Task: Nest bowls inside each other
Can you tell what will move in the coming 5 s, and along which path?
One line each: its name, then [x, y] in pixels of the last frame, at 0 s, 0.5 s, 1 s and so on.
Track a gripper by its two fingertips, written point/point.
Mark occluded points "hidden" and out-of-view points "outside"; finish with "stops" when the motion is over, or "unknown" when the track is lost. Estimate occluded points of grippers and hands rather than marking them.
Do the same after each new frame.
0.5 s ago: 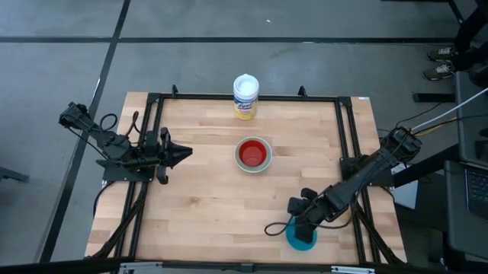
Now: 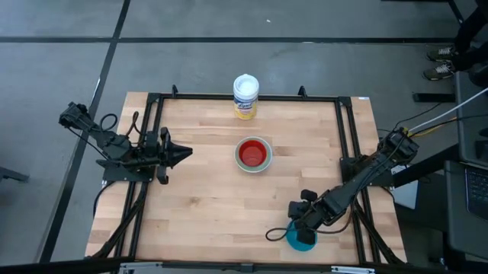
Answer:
blue bowl: [302, 235] [283, 205] [264, 174] [249, 150] [249, 151] [252, 153] [250, 155] stops
robot's left gripper: [193, 149]/[193, 151] [184, 132]/[184, 132] [181, 136]/[181, 136] [186, 140]/[186, 140] [188, 139]/[188, 139] [189, 140]/[189, 141] [189, 141]/[189, 141] [190, 142]/[190, 142] [195, 150]/[195, 150] [192, 134]/[192, 134] [191, 136]/[191, 136]
robot's right gripper: [297, 224]/[298, 216] [285, 211]/[285, 211] [250, 168]/[250, 168] [263, 142]/[263, 142] [260, 147]/[260, 147] [261, 146]/[261, 146] [258, 147]/[258, 146] [251, 143]/[256, 139] [283, 142]/[283, 139] [294, 154]/[294, 151] [294, 149]/[294, 147]

